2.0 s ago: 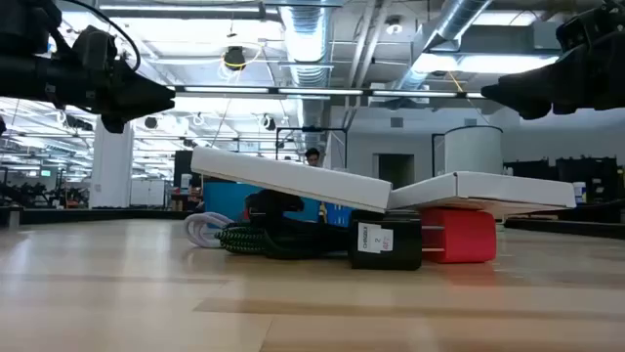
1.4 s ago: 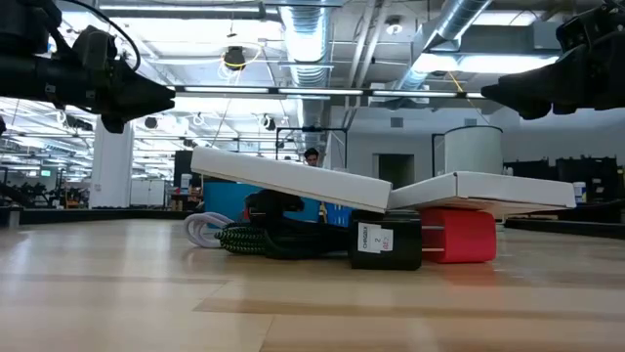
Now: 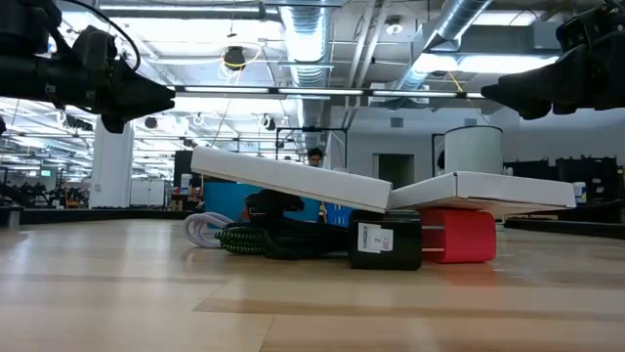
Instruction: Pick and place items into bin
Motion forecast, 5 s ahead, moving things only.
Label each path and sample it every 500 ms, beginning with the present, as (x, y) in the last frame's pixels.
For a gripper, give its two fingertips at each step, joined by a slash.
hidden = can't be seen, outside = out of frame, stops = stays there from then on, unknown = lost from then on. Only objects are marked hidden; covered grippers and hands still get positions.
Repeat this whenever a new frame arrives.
robot's left gripper: (174, 106)/(175, 98) (174, 80)/(174, 71) (160, 5)/outside (152, 1)/outside (150, 76)/(142, 52) (129, 102)/(127, 69) (160, 125)/(171, 85) (140, 178)/(156, 142) (133, 197)/(159, 142) (148, 189)/(188, 111) (171, 192)/(212, 119)

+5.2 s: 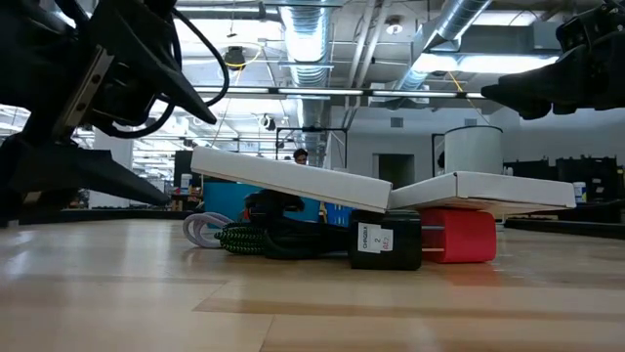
robot's left gripper: (170, 198)/(212, 127) (177, 199)/(219, 129) (187, 187)/(228, 116) (188, 190)/(230, 120) (188, 190)/(230, 121) (188, 190)/(230, 121) (188, 187)/(230, 117) (184, 187)/(226, 116) (186, 185)/(228, 114) (186, 185)/(232, 117) (195, 234)/(246, 155)

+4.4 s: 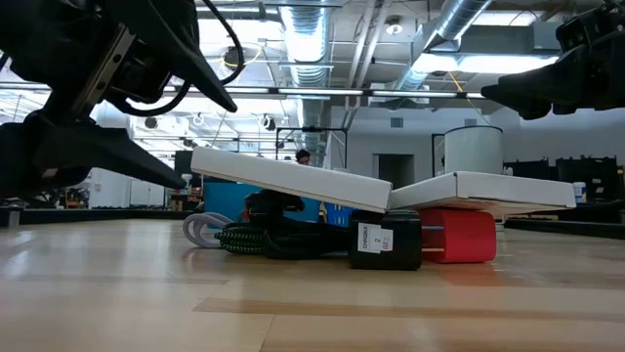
robot's left gripper: (185, 182)/(231, 114) (191, 243)/(243, 165) (208, 223)/(256, 146) (222, 228)/(269, 154) (237, 213)/(281, 140) (241, 212)/(283, 141) (245, 206)/(281, 146) (250, 198)/(275, 155) (249, 198)/(274, 156) (249, 196)/(273, 157) (252, 182)/(265, 160)

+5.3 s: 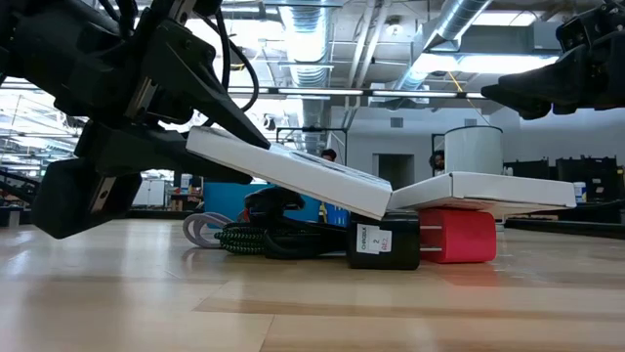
white flat box with product picture: (291, 173) (306, 142) (310, 133) (306, 89) (284, 46) (282, 84) (258, 125) (250, 133) (279, 130) (329, 136) (340, 138)
robot's left gripper: (251, 178)/(264, 155) (266, 111)/(276, 88) (263, 97)/(267, 88) (267, 75)/(270, 67) (254, 20)/(256, 13) (265, 68)/(268, 65) (246, 117)/(249, 115) (241, 119)/(245, 118) (275, 109)/(278, 108) (326, 120)/(328, 119) (328, 125)/(331, 124)

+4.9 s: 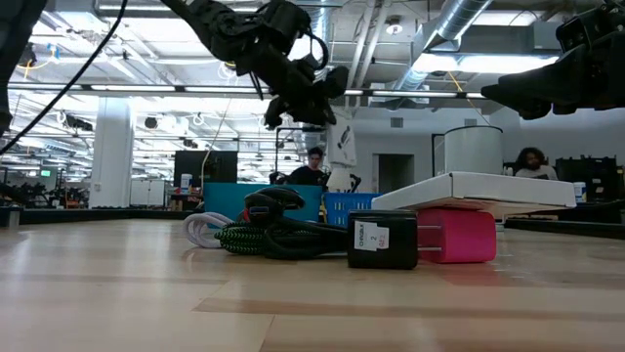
white flat box with product picture: (340, 137) (340, 144) (339, 148) (341, 149) (339, 150) (339, 150) (341, 150) (355, 151) (367, 154) (363, 162) (365, 160)
robot's left gripper: (331, 123)/(334, 122) (331, 134)/(334, 133) (331, 133)/(335, 132) (334, 133)/(338, 131) (331, 133)/(336, 132) (329, 133)/(334, 132) (335, 133)/(339, 132) (348, 132)/(351, 130) (355, 141)/(358, 139) (351, 148)/(353, 146) (356, 144)/(358, 142)

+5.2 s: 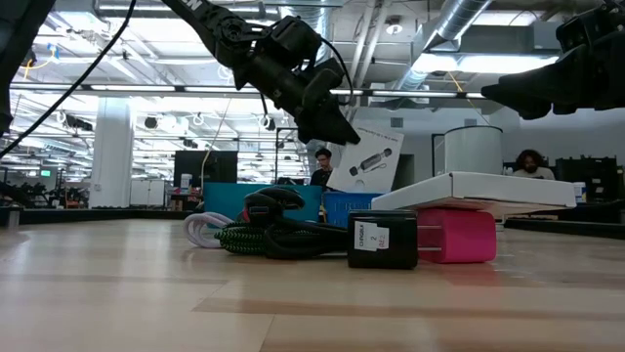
white flat box with product picture: (366, 159) (377, 186) (381, 197) hidden hidden hidden hidden hidden hidden hidden hidden
robot's left gripper: (356, 143)/(358, 141) (355, 145)/(358, 142) (354, 145)/(358, 142) (363, 127)/(367, 122) (388, 9)/outside (359, 29)/(367, 19) (286, 4)/outside (227, 25)/(226, 12) (204, 39)/(201, 26) (202, 39)/(199, 25) (203, 45)/(201, 32)
robot's right gripper: (498, 84)/(481, 93) (498, 84)/(481, 93) (498, 84)/(481, 93) (498, 84)/(481, 93) (498, 84)/(481, 93) (498, 84)/(481, 93) (499, 58)/(482, 81) (495, 41)/(481, 71) (542, 35)/(503, 67) (564, 59)/(523, 94) (559, 101)/(558, 152)

